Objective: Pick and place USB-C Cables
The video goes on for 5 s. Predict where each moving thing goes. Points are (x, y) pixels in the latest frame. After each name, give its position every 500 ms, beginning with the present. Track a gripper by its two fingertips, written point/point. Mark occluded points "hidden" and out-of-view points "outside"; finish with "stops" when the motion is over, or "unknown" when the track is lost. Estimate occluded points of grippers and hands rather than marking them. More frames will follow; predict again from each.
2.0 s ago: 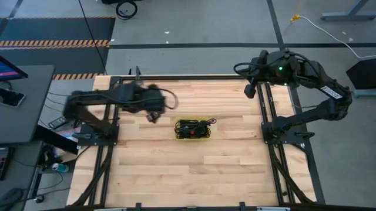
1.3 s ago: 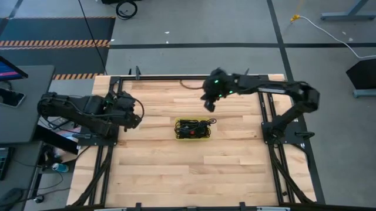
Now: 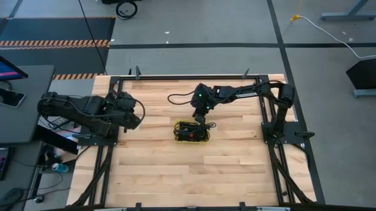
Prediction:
robot's left gripper: (134, 105)/(135, 105) (139, 107)/(139, 107) (146, 116)/(146, 116) stops
robot's right gripper: (193, 117)/(193, 117) (197, 93)/(197, 93) (196, 95)/(196, 95) (182, 115)/(182, 115) (182, 117)/(182, 117) (182, 119)/(182, 119) (180, 116)/(180, 116) (183, 111)/(183, 111) (185, 116)/(185, 116) (184, 121)/(184, 121) (192, 121)/(192, 121)

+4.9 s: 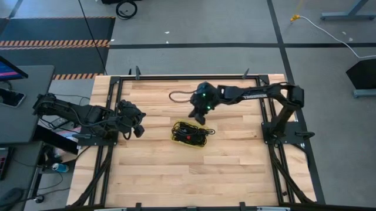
robot's right gripper: (188, 117)/(188, 117) (199, 147)/(199, 147) (194, 157)/(194, 157) (194, 159)/(194, 159) (200, 155)/(200, 155) (195, 149)/(195, 149) (195, 113)/(195, 113) (203, 108)/(203, 108) (202, 111)/(202, 111) (200, 114)/(200, 114) (200, 114)/(200, 114)

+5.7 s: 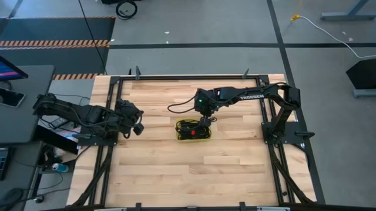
robot's left gripper: (143, 112)/(143, 112) (143, 112)/(143, 112) (143, 112)/(143, 112) (143, 111)/(143, 112) (142, 110)/(142, 110) (135, 111)/(135, 112) (126, 115)/(126, 115) (135, 127)/(135, 127) (144, 131)/(144, 132) (144, 128)/(144, 128) (144, 127)/(144, 128)
robot's right gripper: (201, 113)/(201, 113) (201, 113)/(201, 113) (199, 115)/(199, 115) (193, 114)/(193, 114) (201, 95)/(201, 95) (220, 83)/(220, 83) (224, 83)/(224, 83) (217, 86)/(217, 86) (217, 79)/(217, 78) (244, 87)/(244, 86) (266, 94)/(266, 93)

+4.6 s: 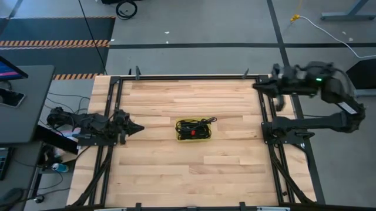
robot's left gripper: (144, 128)/(144, 128) (144, 127)/(144, 127) (144, 125)/(144, 125) (142, 121)/(142, 121) (142, 115)/(142, 116) (144, 115)/(144, 116) (147, 122)/(147, 122) (147, 124)/(147, 125) stops
robot's right gripper: (250, 87)/(249, 85) (265, 96)/(265, 94) (248, 107)/(247, 106) (242, 110)/(242, 109) (237, 108)/(237, 107) (234, 112)/(234, 111) (234, 112)/(234, 111) (234, 112)/(234, 111) (235, 111)/(235, 110) (232, 114)/(232, 113) (231, 118)/(231, 118)

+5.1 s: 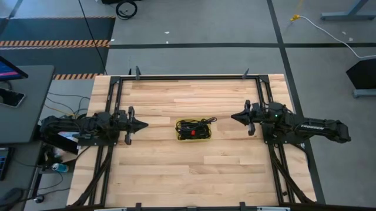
robot's right gripper: (231, 117)/(231, 116) (235, 117)/(235, 115) (236, 130)/(235, 128) (236, 127)/(236, 126) (234, 130)/(234, 128) stops

